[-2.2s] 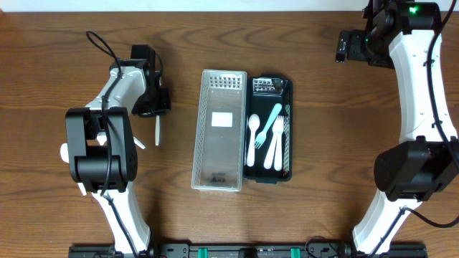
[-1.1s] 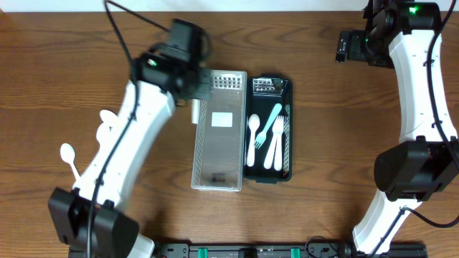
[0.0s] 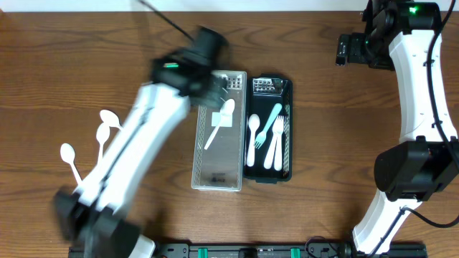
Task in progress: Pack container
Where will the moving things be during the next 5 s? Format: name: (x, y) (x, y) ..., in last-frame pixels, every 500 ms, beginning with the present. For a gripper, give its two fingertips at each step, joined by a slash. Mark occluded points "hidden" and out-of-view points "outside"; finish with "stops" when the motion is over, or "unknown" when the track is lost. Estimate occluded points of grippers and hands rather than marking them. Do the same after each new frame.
robot's left gripper: (182, 80)/(213, 89) (71, 108)/(101, 90) (98, 124)/(123, 107) (113, 130)/(136, 113) (112, 134)/(135, 117) (110, 131)/(133, 115) (111, 133)/(134, 117) (110, 135)/(132, 120) (117, 131)/(126, 125) (120, 129)/(124, 126) (122, 121)/(123, 120)

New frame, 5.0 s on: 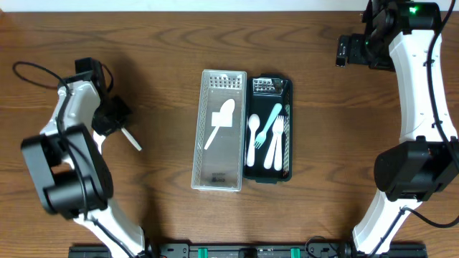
white plastic spoon: (121, 128) (186, 121) (222, 130) (227, 140) stops
white plastic spoon: (100, 150) (100, 150) (100, 150) (100, 150) (100, 150) (100, 150) (100, 150) (100, 150) (102, 149) (115, 142) (190, 115)
robot's left gripper: (122, 123)/(122, 123) (195, 99)/(196, 99) (213, 119)/(227, 124) (151, 84)/(184, 88) (76, 130)/(106, 119) (88, 150)/(115, 140) (90, 152)/(116, 143) (96, 149)/(109, 145) (103, 147)/(104, 147) (116, 141)/(116, 141) (199, 100)/(200, 101)

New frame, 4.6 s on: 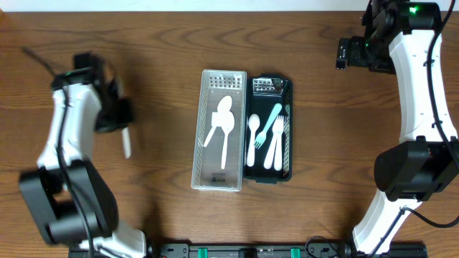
white plastic spoon: (124, 128) (214, 111) (217, 128) stops
white plastic spoon: hidden (73, 169) (73, 169) hidden (73, 169) (73, 169) (73, 169) (73, 169) (76, 167) (79, 165) (113, 142)
robot's left gripper: (129, 118)/(129, 118) (219, 103)/(220, 104) (213, 111)/(229, 117) (127, 74)/(155, 74) (43, 140)/(65, 123) (64, 157)/(83, 142) (58, 162)/(80, 148) (66, 168)/(89, 153) (68, 166)/(88, 154) (77, 162)/(81, 159) (80, 162)/(81, 161)

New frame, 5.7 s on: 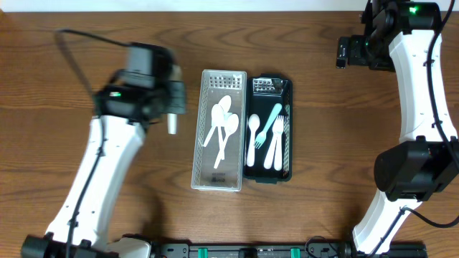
white plastic spoon: (173, 102) (214, 123) (223, 130) stops
robot's left gripper: (176, 92)/(176, 92) (220, 112)/(224, 113) (217, 105)/(226, 109) (117, 31)/(156, 31) (91, 41)/(129, 41) (89, 61)/(130, 60) (105, 113)/(146, 114) (104, 119)/(147, 121) (117, 141)/(155, 146) (122, 160)/(158, 167) (122, 160)/(158, 167)
robot's right gripper: (341, 62)/(380, 65) (341, 62)/(380, 66) (341, 59)/(380, 62) outside (319, 9)/(356, 2) (356, 41)/(396, 42) (340, 99)/(379, 100) (335, 113)/(372, 114) (334, 124)/(371, 124) (336, 133)/(374, 133) (346, 149)/(389, 149)

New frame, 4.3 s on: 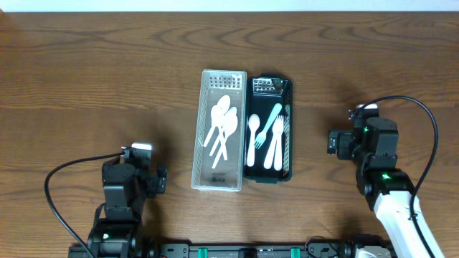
robot's left gripper: (121, 155)/(157, 162) (122, 160)/(158, 167) (122, 160)/(158, 167) (122, 160)/(158, 167) (122, 160)/(158, 167) (121, 159)/(158, 166) (114, 144)/(157, 147) (128, 145)/(164, 144) stops
robot's right gripper: (333, 129)/(370, 129) (343, 138)/(384, 138) (338, 140)/(381, 138) (329, 145)/(369, 141) stops

